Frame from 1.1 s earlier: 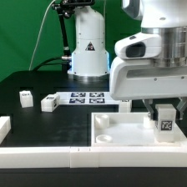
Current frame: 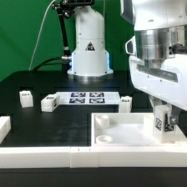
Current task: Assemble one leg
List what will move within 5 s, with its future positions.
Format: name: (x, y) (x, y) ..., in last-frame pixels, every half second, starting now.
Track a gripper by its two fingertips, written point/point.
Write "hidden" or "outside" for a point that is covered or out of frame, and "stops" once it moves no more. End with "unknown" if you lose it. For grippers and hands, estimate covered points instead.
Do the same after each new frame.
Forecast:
gripper: (162, 118)/(170, 123) (155, 118)/(178, 126) (154, 119)/outside (153, 122)/outside (158, 122)/(179, 120) (159, 122)/(175, 121) (157, 120)/(173, 123) (158, 119)/(168, 123) (156, 117)/(172, 126) (151, 118)/(183, 124) (152, 119)/outside

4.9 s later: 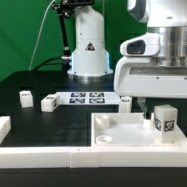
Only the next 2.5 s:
white table leg with tags: (166, 124) (165, 124) (163, 124) (164, 124) (156, 124) (153, 124)
white square tabletop: (131, 133) (131, 133) (130, 133) (130, 132) (125, 130) (123, 130)
gripper: (152, 119)/outside (149, 122)/(182, 118) (158, 121)/(173, 119) (158, 120)/(175, 120) (149, 119)/(165, 122) (140, 117)/(163, 124)

